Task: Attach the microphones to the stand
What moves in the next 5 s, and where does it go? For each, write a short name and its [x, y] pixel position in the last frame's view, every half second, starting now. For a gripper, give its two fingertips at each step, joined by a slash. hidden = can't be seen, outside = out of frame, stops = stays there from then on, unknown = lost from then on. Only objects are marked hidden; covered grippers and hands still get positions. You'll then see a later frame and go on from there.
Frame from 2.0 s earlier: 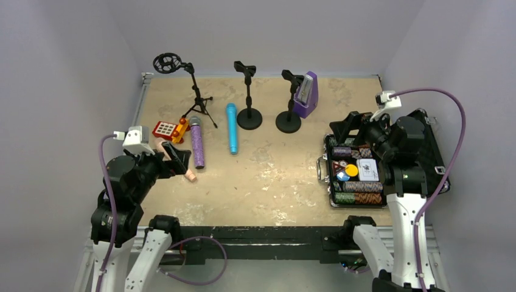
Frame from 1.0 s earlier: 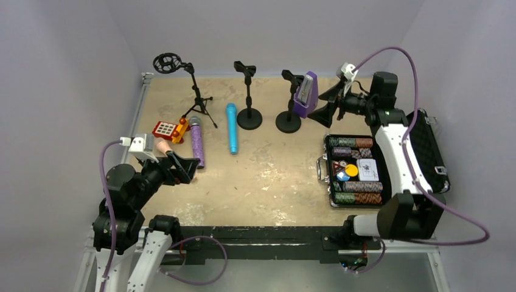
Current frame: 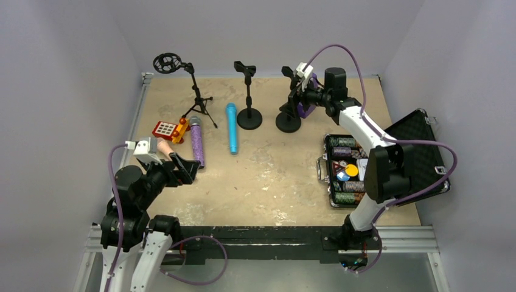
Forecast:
black round-base microphone stand: [290, 104] [290, 104] [290, 104] [290, 103] [290, 115] [290, 156] [292, 168] stops
robot's left gripper: [177, 161]/[199, 161] [177, 160]/[199, 160] [179, 159]/[200, 160] [180, 157]/[200, 158] [185, 157]/[204, 160] [195, 161]/[212, 164] [197, 166]/[213, 167] [197, 164]/[215, 163] [194, 161]/[213, 155] [185, 162]/[206, 154] [179, 168]/[199, 157]
robot's right gripper: [281, 108]/[292, 92] [289, 106]/[298, 91] [288, 102]/[297, 90] [287, 93]/[292, 85] [290, 100]/[291, 96] [289, 147]/[289, 142] [291, 161]/[291, 153] [300, 166]/[305, 146] [310, 172]/[320, 150] [314, 172]/[325, 151] [314, 172]/[325, 151]

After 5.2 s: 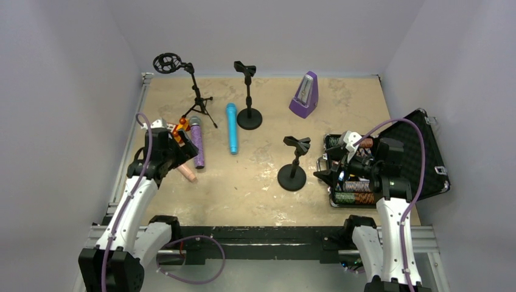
robot's left gripper: [177, 160]/[197, 149] [169, 147]/[191, 137] [170, 155]/[192, 146] [171, 157]/[193, 148] [167, 155]/[190, 146] [168, 156]/[190, 147] [163, 157]/[183, 146] [165, 159]/[183, 147] [169, 168]/[182, 158] [172, 165]/[177, 162] [165, 158]/[172, 153]

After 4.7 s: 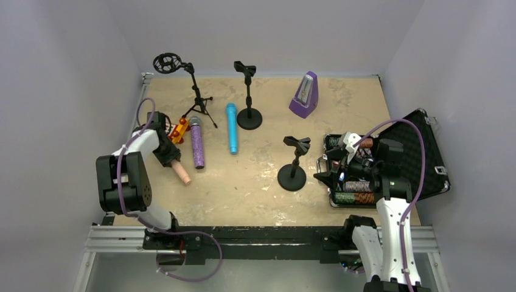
pink microphone: [174, 161] [169, 151] [185, 152] [197, 152] [202, 153] [208, 155] [216, 156] [228, 154] [238, 143] [251, 132] [275, 114]
robot's left gripper: [171, 165]/[177, 161] [167, 156]/[173, 152] [188, 157]/[194, 155] [200, 156]/[205, 157] [205, 157]/[210, 160] [211, 158]/[215, 161] [221, 161]/[224, 165] [232, 158]/[235, 163] [243, 149]/[246, 155] [256, 138]/[259, 144] [278, 120]/[282, 126]
robot's right gripper: [314, 174]/[326, 153] [315, 174]/[326, 154] [318, 172]/[330, 150] [323, 181]/[335, 159] [325, 184]/[336, 162] [324, 185]/[334, 162] [321, 185]/[329, 161] [320, 185]/[326, 161] [318, 186]/[324, 161] [317, 184]/[320, 158] [314, 174]/[314, 149]

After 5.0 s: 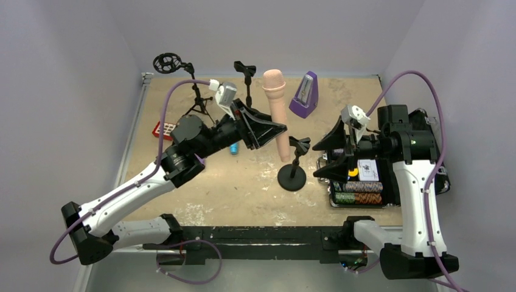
pink microphone: [277, 113] [308, 118] [311, 115] [308, 121] [305, 127] [257, 145] [224, 168] [239, 160] [262, 134] [287, 123] [294, 124]
robot's left gripper: [282, 120]/[286, 125] [309, 123]/[314, 129] [313, 121]/[318, 127] [294, 109]/[305, 127] [311, 121]/[316, 127] [270, 134]/[274, 142] [228, 162]/[234, 171] [245, 153]/[251, 162] [266, 128]/[272, 137] [293, 118]/[298, 127] [300, 120]/[304, 129]
robot's right gripper: [314, 173]/[313, 148] [307, 162]/[305, 141] [304, 154]/[302, 148] [302, 162]/[301, 155] [301, 166]/[299, 159] [307, 176]/[307, 150] [304, 160]/[308, 132] [299, 158]/[302, 135] [298, 149]/[299, 143] stops

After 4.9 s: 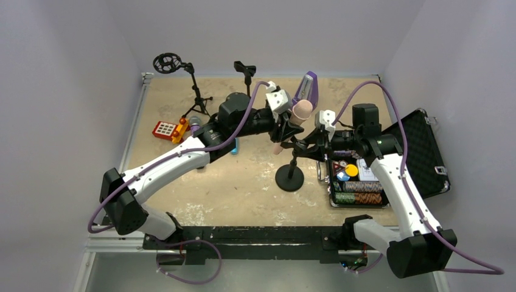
pink microphone: [294, 124] [295, 125] [295, 129] [294, 132] stops
robot's left gripper: [300, 120]/[304, 129] [301, 120]/[305, 129] [300, 125]/[304, 134] [301, 125]/[305, 134] [276, 114]/[291, 137] [220, 139]/[240, 159] [205, 155]/[225, 174] stops
robot's right gripper: [298, 153]/[299, 144] [297, 160]/[299, 139] [297, 152]/[298, 145] [297, 160]/[299, 138] [308, 160]/[314, 134] [311, 173]/[318, 148] [310, 176]/[316, 153] [309, 181]/[314, 156] stops

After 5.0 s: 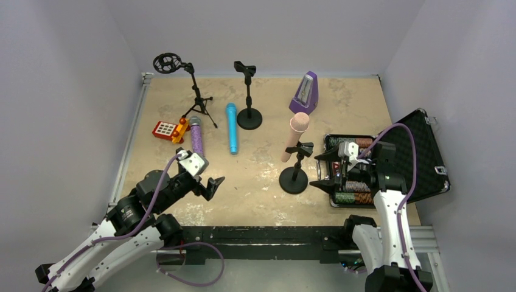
pink microphone: [296, 136] [296, 136] [296, 136] [290, 124] [293, 82] [304, 72] [308, 77] stops
black round-base microphone stand: [296, 170] [296, 170] [296, 170] [295, 165] [295, 125] [305, 115] [306, 118] stops
robot's left gripper: [205, 157]/[224, 176] [205, 157]/[224, 176] [205, 157]/[224, 177] [205, 157]/[224, 176] [204, 157]/[224, 176] [204, 156]/[223, 175] [203, 156]/[223, 175] [199, 156]/[220, 174] [189, 154]/[213, 167] [212, 137]/[234, 146] [229, 109]/[249, 117]
robot's right gripper: [310, 181]/[315, 157] [305, 174]/[308, 152] [297, 165]/[297, 148] [295, 150]/[295, 146] [296, 110]/[296, 105] [305, 98]/[306, 95] [309, 112]/[315, 99] [314, 127]/[324, 111] [318, 154]/[327, 135] [314, 178]/[321, 158] [314, 178]/[321, 158]

